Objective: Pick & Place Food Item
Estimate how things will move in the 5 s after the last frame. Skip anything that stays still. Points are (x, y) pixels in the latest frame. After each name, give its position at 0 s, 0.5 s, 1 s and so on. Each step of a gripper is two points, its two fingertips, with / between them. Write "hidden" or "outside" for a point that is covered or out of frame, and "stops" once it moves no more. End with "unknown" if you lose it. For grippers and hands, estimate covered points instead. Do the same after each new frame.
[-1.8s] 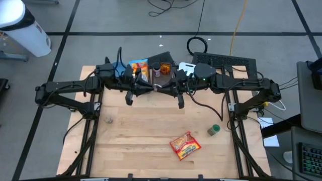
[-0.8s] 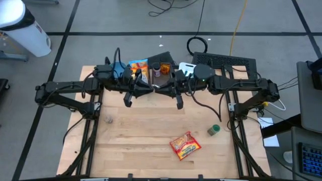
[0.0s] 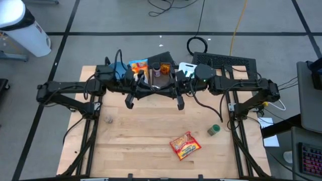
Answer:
metal spoon with peach handle: (160, 89) (161, 90) (161, 90) (161, 89) (162, 88) (162, 87) (162, 88) (162, 88) (162, 92) (159, 98) (159, 98)
robot's left gripper: (156, 89)/(156, 91) (158, 91)/(157, 93) (157, 93)/(157, 94) (156, 91)/(155, 91) (156, 89)/(156, 89) (155, 89)/(155, 89) (155, 87)/(155, 88) (154, 88)/(154, 88) (155, 91)/(155, 91) (155, 97)/(155, 97) (155, 97)/(155, 97)
robot's right gripper: (156, 92)/(155, 92) (156, 92)/(156, 92) (156, 92)/(155, 92) (155, 91)/(155, 85) (156, 86)/(156, 79) (156, 84)/(156, 81) (156, 84)/(156, 83) (156, 83)/(156, 81) (157, 81)/(158, 75) (162, 86)/(160, 81) (163, 89)/(161, 85)

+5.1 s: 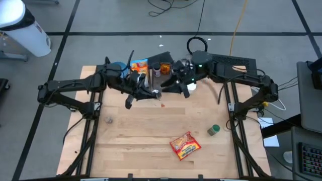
metal spoon with peach handle: (158, 98) (160, 96) (161, 94) (161, 93) (161, 93) (162, 93) (163, 87) (173, 79) (181, 78) (183, 81) (183, 82)
robot's left gripper: (155, 97)/(155, 97) (160, 96)/(160, 97) (161, 95)/(160, 95) (160, 93)/(160, 93) (160, 94)/(160, 94) (160, 94)/(160, 94) (157, 89)/(156, 91) (139, 71)/(137, 74) (127, 70)/(125, 74) (129, 73)/(128, 76) (130, 68)/(129, 71)
robot's right gripper: (162, 89)/(161, 85) (160, 87)/(159, 83) (159, 92)/(157, 87) (159, 93)/(158, 89) (159, 92)/(158, 90) (159, 91)/(159, 91) (160, 86)/(160, 86) (169, 77)/(169, 77) (173, 72)/(173, 72) (176, 77)/(176, 77) (180, 80)/(180, 80)

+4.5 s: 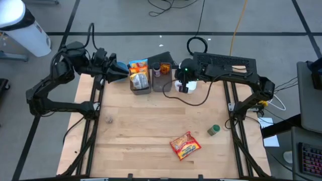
robot's left gripper: (129, 73)/(128, 76) (130, 68)/(129, 71) (133, 67)/(132, 69) (140, 69)/(139, 71) (141, 71)/(140, 73) (141, 71)/(140, 74) (141, 72)/(140, 74) (140, 75)/(140, 78) (140, 75)/(140, 78) (140, 78)/(139, 81) (139, 80)/(139, 82)
robot's right gripper: (176, 77)/(176, 77) (180, 80)/(180, 80) (180, 83)/(180, 83) (180, 84)/(180, 83) (179, 87)/(179, 87) (178, 88)/(179, 85) (178, 84)/(180, 80) (187, 80)/(189, 75) (204, 87)/(205, 85) (203, 86)/(203, 86) (201, 81)/(201, 81)

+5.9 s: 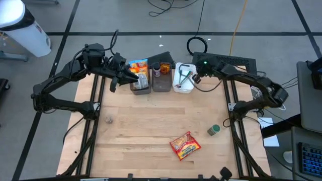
robot's left gripper: (139, 78)/(138, 81) (134, 69)/(134, 72) (137, 73)/(135, 76) (92, 68)/(78, 75) (96, 74)/(92, 78) (104, 83)/(104, 85) (109, 92)/(110, 94) (103, 102)/(103, 105) (106, 108)/(106, 113) (100, 114)/(101, 118) (99, 113)/(101, 117)
robot's right gripper: (196, 70)/(196, 70) (185, 60)/(185, 60) (173, 75)/(172, 71) (156, 84)/(157, 74) (156, 96)/(155, 87) (157, 101)/(156, 92) (157, 98)/(157, 88) (156, 97)/(157, 90) (157, 94)/(158, 88) (157, 93)/(158, 87) (157, 97)/(157, 90)

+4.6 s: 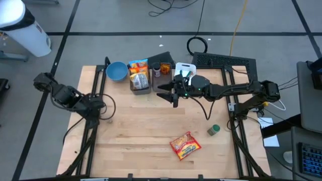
robot's left gripper: (99, 113)/(101, 117) (99, 113)/(101, 117) (96, 114)/(100, 121) (95, 114)/(100, 124) (103, 111)/(104, 122) (106, 115)/(108, 124) (106, 115)/(113, 121) (104, 119)/(113, 119) (101, 121)/(111, 119) stops
robot's right gripper: (157, 94)/(158, 87) (157, 98)/(157, 92) (157, 99)/(157, 92) (157, 99)/(157, 93) (157, 99)/(157, 93) (157, 99)/(157, 93) (157, 99)/(157, 93) (157, 100)/(157, 93) (159, 106)/(157, 99) (160, 108)/(158, 102) (160, 108)/(158, 102)

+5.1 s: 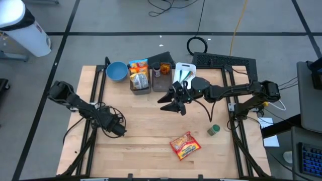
small shaker with silver lid: hidden hidden hidden hidden hidden hidden (138, 103) (142, 103) (148, 104) stops
robot's left gripper: (101, 121)/(110, 118) (103, 121)/(112, 119) (105, 120)/(113, 118) (107, 120)/(114, 119) (121, 119)/(126, 120) (130, 112)/(132, 115) (135, 102)/(137, 108) (148, 105)/(148, 111) (151, 105)/(152, 111) (153, 101)/(154, 108) (153, 103)/(153, 110)
robot's right gripper: (160, 108)/(158, 102) (160, 108)/(158, 102) (160, 107)/(158, 101) (160, 107)/(158, 101) (160, 107)/(158, 101) (160, 110)/(159, 104) (159, 108)/(158, 101) (154, 108)/(153, 100) (153, 105)/(153, 97) (151, 106)/(151, 99) (150, 106)/(150, 98)

